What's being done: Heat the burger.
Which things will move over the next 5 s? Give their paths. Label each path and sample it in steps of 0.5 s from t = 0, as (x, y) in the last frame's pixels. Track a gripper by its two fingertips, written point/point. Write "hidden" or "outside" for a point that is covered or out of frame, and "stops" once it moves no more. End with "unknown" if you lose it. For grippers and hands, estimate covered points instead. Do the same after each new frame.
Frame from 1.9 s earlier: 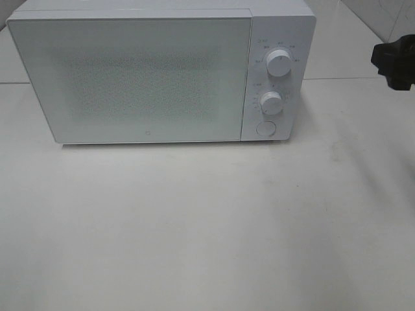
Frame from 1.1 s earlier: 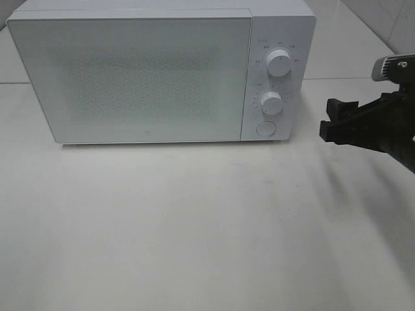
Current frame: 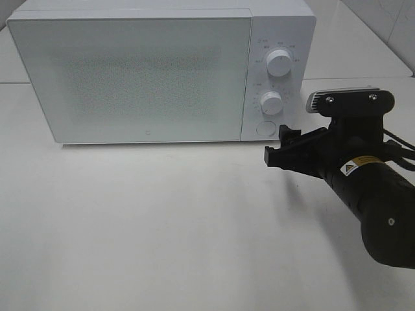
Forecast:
white microwave door: (139, 80) (139, 80) (139, 80) (139, 80) (139, 80) (139, 80) (139, 80) (139, 80) (139, 80) (132, 89) (114, 110)
black robot gripper: (281, 130)/(287, 130) (309, 115)/(313, 117) (304, 128)/(304, 133) (291, 134)/(291, 139) (278, 140)/(278, 144) (269, 130)/(269, 135) (270, 126)/(270, 131) (268, 125)/(268, 129) (266, 126)/(266, 130) stops

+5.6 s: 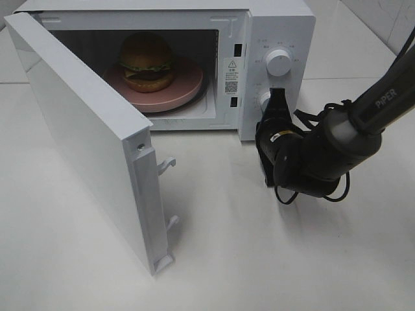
black robot gripper: (263, 126)/(263, 130) (269, 127)/(269, 132) (276, 129)/(276, 133) (282, 139)/(283, 144) (272, 165)/(276, 170) (274, 198)/(280, 201) (296, 243)/(303, 244) (314, 217)/(321, 220) (331, 191)/(339, 197) (312, 167)/(319, 134) (302, 150)/(309, 108)

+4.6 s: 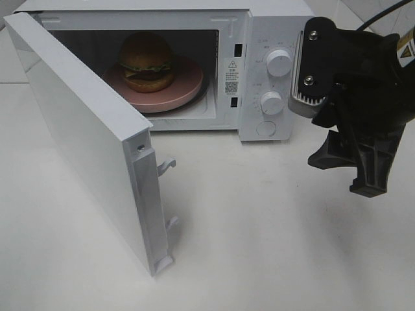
black robot gripper: (309, 162)/(315, 121) (297, 149)/(304, 107) (271, 144)/(279, 102) (238, 132)/(245, 94) (211, 124)/(217, 87) (190, 120)/(196, 84) (178, 118)/(183, 83) (172, 118)/(176, 84) (166, 118)/(170, 85) (162, 116)/(165, 96) (163, 114)/(164, 105)

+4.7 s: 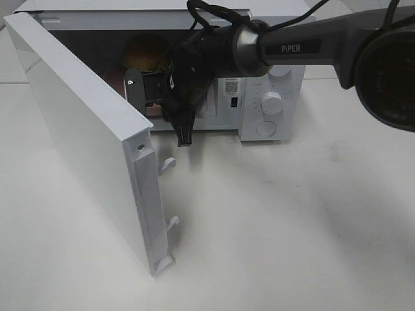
pink plate: (154, 86) (156, 87) (160, 95) (157, 96) (155, 103) (161, 111) (175, 120) (195, 129) (214, 136) (230, 141) (253, 152)
burger: (149, 63) (156, 65) (156, 73) (152, 73) (149, 78) (154, 86) (167, 91) (187, 97) (208, 102) (225, 103) (245, 111)
black robot gripper: (161, 114)/(163, 102) (165, 114)/(165, 108) (175, 122)/(176, 115) (179, 123)/(180, 116) (183, 128)/(183, 121) (194, 135)/(195, 128) (213, 144)/(213, 138) (235, 159)/(234, 152) (254, 174)/(251, 167) (273, 185)/(268, 176) (296, 203)/(289, 191)

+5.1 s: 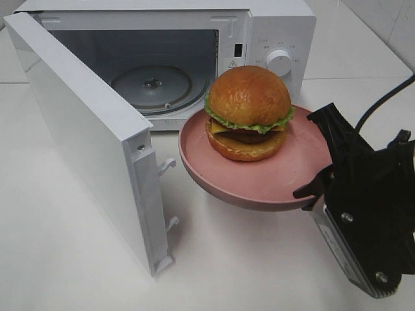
pink plate: (258, 155) (290, 166) (345, 171) (393, 153) (414, 127) (414, 123) hidden hidden hidden hidden (414, 220)
burger: (249, 113) (276, 122) (331, 127) (387, 114) (414, 100) hidden hidden hidden hidden hidden hidden
black robot gripper: (302, 207)/(294, 194) (336, 220)/(327, 206) (384, 227)/(377, 212) (414, 211)/(414, 198) outside (414, 179)/(414, 170) (414, 214)/(414, 204) (414, 231)/(414, 222) (414, 239)/(414, 229) (414, 242)/(414, 222) (403, 233)/(394, 197)

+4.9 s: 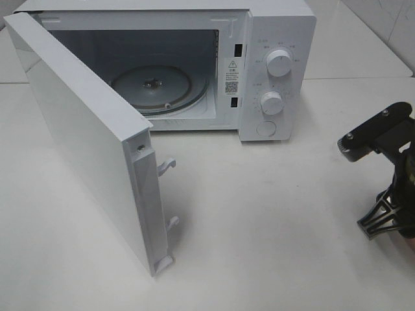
black robot gripper: (405, 233)/(396, 198) (396, 230)/(388, 194) outside outside outside outside outside outside outside outside outside

